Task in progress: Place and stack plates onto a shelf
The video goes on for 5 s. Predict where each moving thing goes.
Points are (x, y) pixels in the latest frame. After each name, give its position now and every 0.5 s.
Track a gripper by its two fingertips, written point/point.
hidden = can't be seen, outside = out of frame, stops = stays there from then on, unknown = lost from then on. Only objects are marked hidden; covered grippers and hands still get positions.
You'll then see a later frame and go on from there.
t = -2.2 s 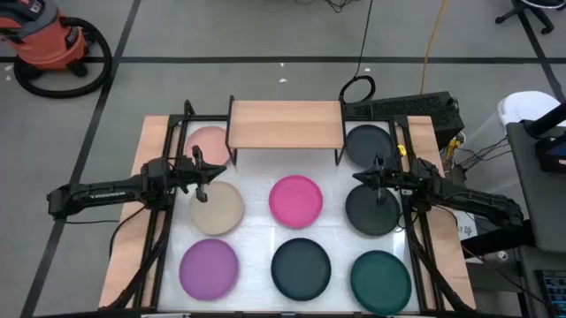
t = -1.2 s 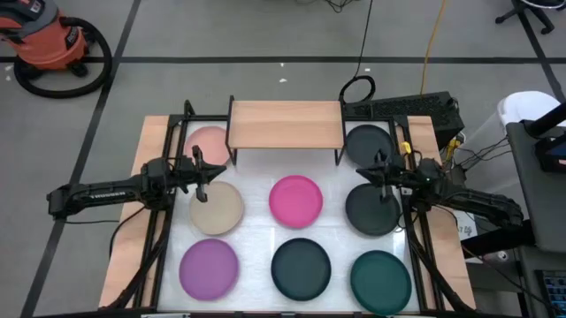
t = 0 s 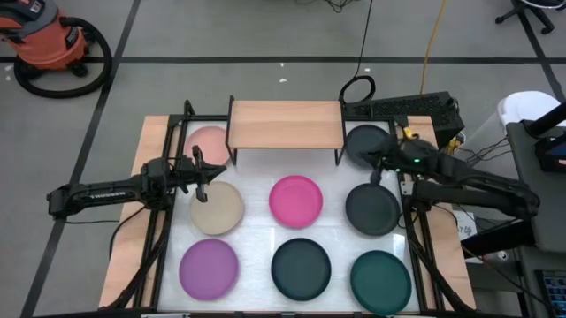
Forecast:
dark gray plate: (370, 147) (370, 147) (370, 147) (370, 146) (371, 146) (367, 127) (341, 99) (311, 117) (312, 120) stops
robot's right gripper: (355, 155)/(355, 155) (338, 182)/(339, 174) (348, 168)/(353, 160) (356, 164)/(363, 158) (356, 163)/(357, 162) (358, 130)/(358, 130) (322, 121)/(322, 121) (304, 138)/(304, 138) (306, 145)/(307, 142) (319, 147)/(320, 141) (333, 184)/(333, 179)

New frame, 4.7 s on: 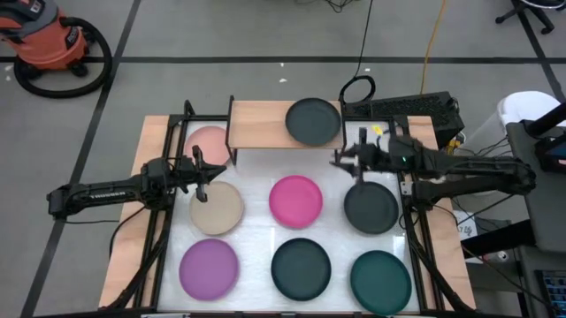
beige plate: (217, 208) (217, 208) (217, 208) (217, 208) (217, 208) (217, 208) (224, 208) (236, 210) (270, 181) (298, 127) (310, 115)
robot's left gripper: (227, 169)/(227, 169) (227, 168)/(227, 168) (222, 162)/(222, 162) (240, 183)/(240, 183) (242, 192)/(242, 194) (237, 185)/(236, 193) (236, 188)/(234, 195) (242, 185)/(241, 185) (267, 154)/(267, 154) (281, 93)/(281, 93) (292, 95)/(293, 96)
robot's right gripper: (330, 164)/(330, 158) (337, 182)/(337, 177) stops

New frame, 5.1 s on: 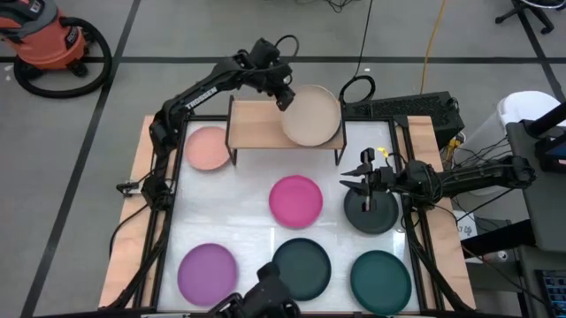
dark gray plate: (371, 208) (371, 208) (371, 208) (371, 208) (371, 208) (371, 208) (371, 208) (369, 205) (365, 202) (362, 198) (362, 162)
robot's left gripper: (292, 94)/(293, 95) (287, 83)/(289, 86) (288, 85)/(289, 90) (271, 128)/(273, 133) (260, 140)/(262, 144) (261, 142)/(262, 147) stops
robot's right gripper: (339, 180)/(339, 175) (338, 181)/(338, 176) (333, 180)/(334, 175) (342, 177)/(343, 173) (346, 184)/(348, 180) (350, 209)/(351, 205) (352, 220)/(353, 216) (352, 224)/(354, 219) (353, 227)/(354, 222) (354, 222)/(354, 221) (350, 176)/(350, 176)

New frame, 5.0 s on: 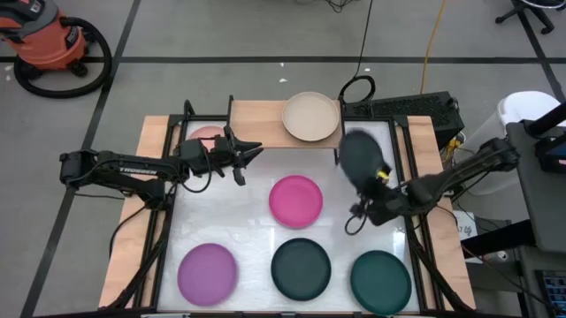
dark gray plate: (362, 162) (355, 102) (333, 109) (310, 116) stops
light pink plate: (209, 148) (209, 148) (209, 148) (209, 148) (209, 148) (209, 148) (209, 148) (209, 148) (209, 148) (206, 145) (190, 130)
robot's left gripper: (262, 144)/(263, 149) (262, 144)/(263, 149) (262, 144)/(263, 149) (262, 144)/(263, 149) (256, 147)/(258, 151) (229, 160)/(232, 163) (221, 163)/(224, 165) (222, 164)/(225, 167) (213, 165)/(218, 171) (209, 167)/(214, 172) (203, 160)/(204, 160)
robot's right gripper: (350, 176)/(350, 176) (339, 133)/(339, 133) (307, 131)/(307, 131) (303, 136)/(305, 132) (318, 143)/(321, 135) (334, 172)/(336, 164) stops

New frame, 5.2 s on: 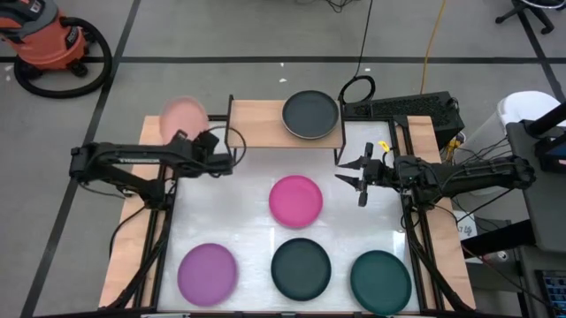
light pink plate: (184, 124) (251, 93) (288, 98) (316, 110) (309, 118) stops
magenta plate: (295, 201) (295, 201) (295, 201) (295, 201) (295, 201) (295, 201) (295, 201) (295, 201) (295, 201) (298, 198) (304, 193)
robot's left gripper: (204, 142)/(204, 142) (265, 117)/(266, 117) (304, 131)/(304, 132) (311, 132)/(311, 134) (302, 136)/(304, 147) (274, 123)/(280, 136) (256, 141)/(262, 152) stops
robot's right gripper: (335, 174)/(336, 166) (336, 172)/(337, 164) (350, 171)/(351, 163) (349, 172)/(349, 164) (347, 173)/(348, 165) (344, 176)/(345, 168) (332, 189)/(332, 181) (308, 208)/(307, 201) (321, 220)/(319, 214) (319, 216)/(317, 210) (320, 211)/(319, 210)

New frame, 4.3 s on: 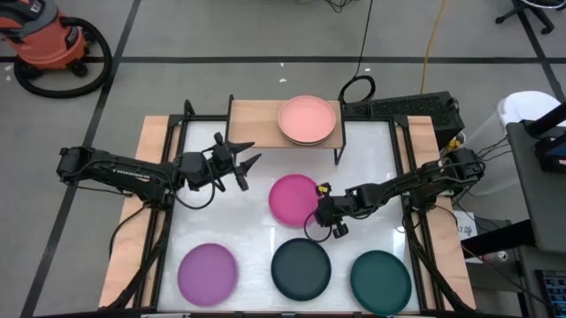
magenta plate: (295, 201) (301, 195) (307, 189) (297, 155) (253, 119) (242, 125) (250, 123) (254, 122) stops
robot's left gripper: (255, 143)/(261, 154) (255, 143)/(261, 154) (254, 141)/(261, 152) (237, 138)/(244, 149) (216, 132)/(224, 141) (216, 132)/(224, 142) (216, 132)/(224, 142) (217, 133)/(225, 142) (217, 133)/(224, 142) (219, 135)/(226, 145) (221, 138)/(227, 149)
robot's right gripper: (318, 216)/(315, 210) (320, 214)/(319, 209) (317, 212)/(317, 212) (304, 184)/(304, 183) (265, 148)/(265, 148) (249, 148)/(249, 148) (254, 147)/(254, 147) (259, 147)/(259, 147) (259, 145)/(259, 145) (259, 144)/(260, 139) (257, 146)/(258, 138)

